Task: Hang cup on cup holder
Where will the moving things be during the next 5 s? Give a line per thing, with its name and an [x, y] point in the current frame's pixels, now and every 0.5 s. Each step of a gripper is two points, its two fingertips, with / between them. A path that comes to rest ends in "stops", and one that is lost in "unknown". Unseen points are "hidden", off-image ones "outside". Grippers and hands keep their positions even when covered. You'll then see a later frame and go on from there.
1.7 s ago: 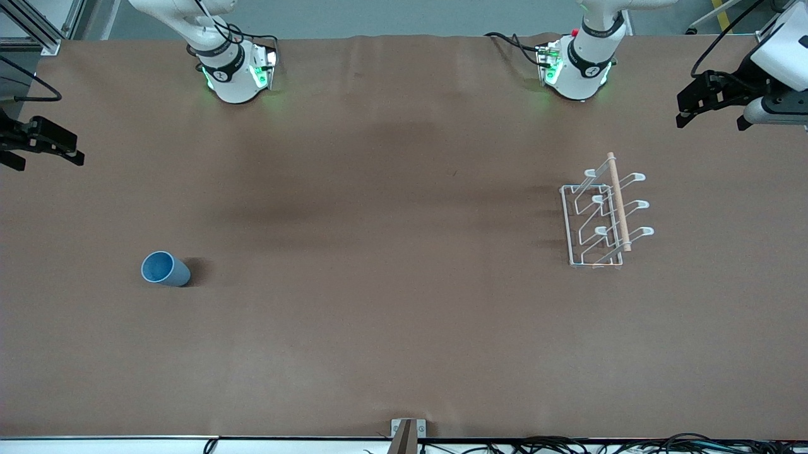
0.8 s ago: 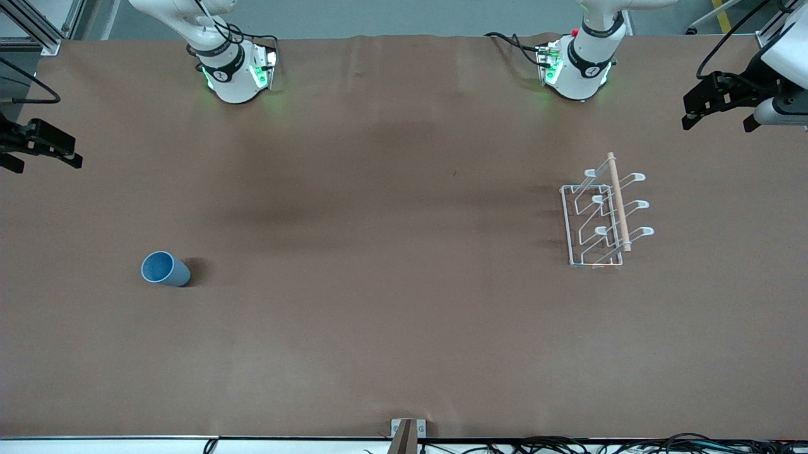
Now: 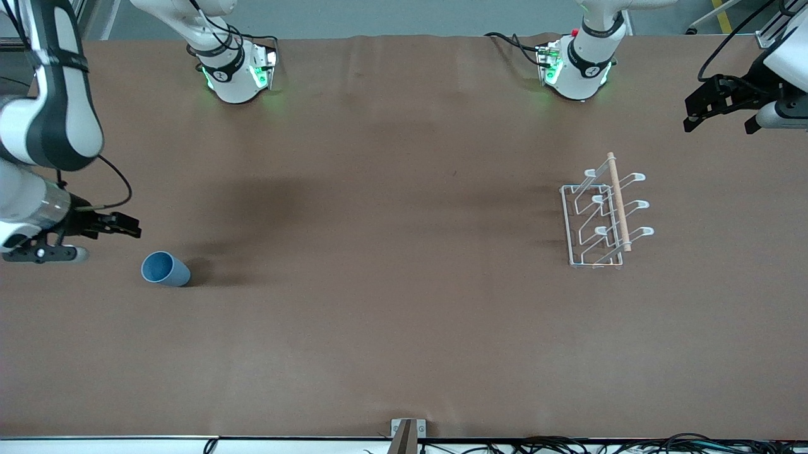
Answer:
blue cup: [165, 269] [166, 269] [166, 269] [167, 270] [193, 255] [221, 239] [264, 223] [329, 202] [356, 177] stops
robot's left gripper: [688, 128]/[745, 129] [688, 128]/[745, 130] [688, 128]/[744, 130] [681, 127]/[737, 130] [680, 128]/[735, 131] [680, 128]/[735, 131] [606, 126]/[656, 140] [479, 117]/[524, 145] [403, 121]/[442, 156] [374, 119]/[406, 155] [364, 146]/[390, 184]
robot's right gripper: [97, 234]/[136, 233] [118, 253]/[153, 252] [127, 261]/[160, 260] [140, 263]/[160, 263] [150, 263]/[151, 263] [178, 247]/[180, 247] [250, 225]/[252, 224] [320, 205]/[320, 205] [347, 177]/[347, 176] [352, 181]/[352, 181] [353, 183]/[354, 182]

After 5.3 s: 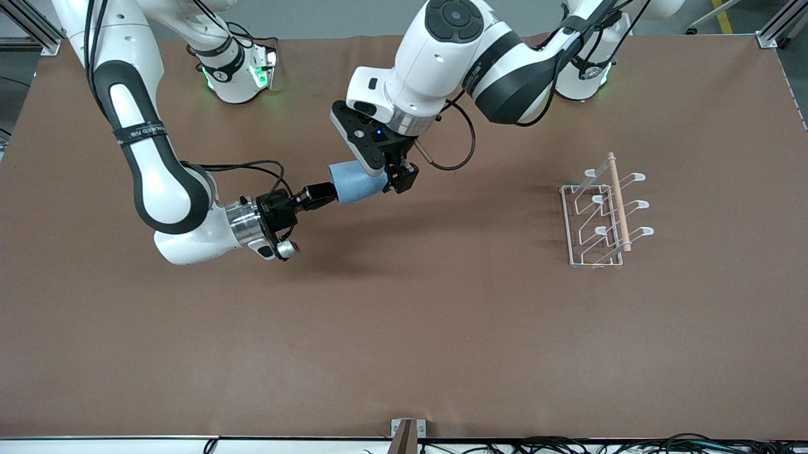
blue cup: [360, 180] [360, 180] [360, 182] [412, 188] [466, 194] [546, 191] [605, 199] [629, 212] [623, 218] [611, 222] [602, 226]
robot's left gripper: [360, 153]/[385, 189] [354, 165]/[377, 201] [357, 174]/[373, 201] [372, 183]/[387, 209] [453, 187]/[472, 211] [550, 175]/[571, 199] [621, 182]/[638, 211] [647, 192]/[658, 224] [643, 199]/[652, 230] [629, 203]/[638, 231] [622, 206]/[630, 233]
robot's right gripper: [354, 183]/[354, 183] [354, 184]/[354, 183] [354, 186]/[354, 185] [353, 186]/[354, 182] [321, 215]/[330, 207] [233, 248]/[257, 237] [128, 259]/[161, 249] [45, 256]/[94, 244] [11, 227]/[64, 216] [9, 180]/[67, 176] [25, 163]/[80, 160]

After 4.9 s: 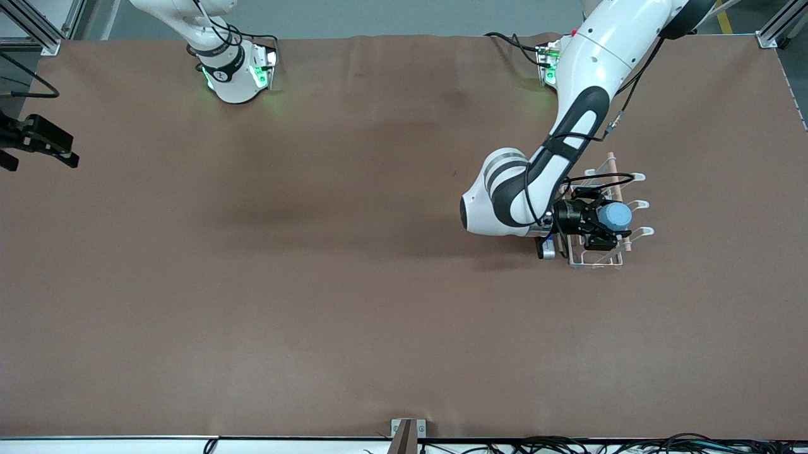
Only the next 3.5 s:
blue cup: [605, 224] [596, 228] [593, 231] stops
robot's left gripper: [624, 206]/[633, 232] [614, 211]/[622, 236] [604, 211]/[617, 241] [565, 197]/[599, 217] [573, 189]/[625, 192] [670, 173]/[734, 165] [677, 158]/[736, 152] [691, 138]/[748, 137]

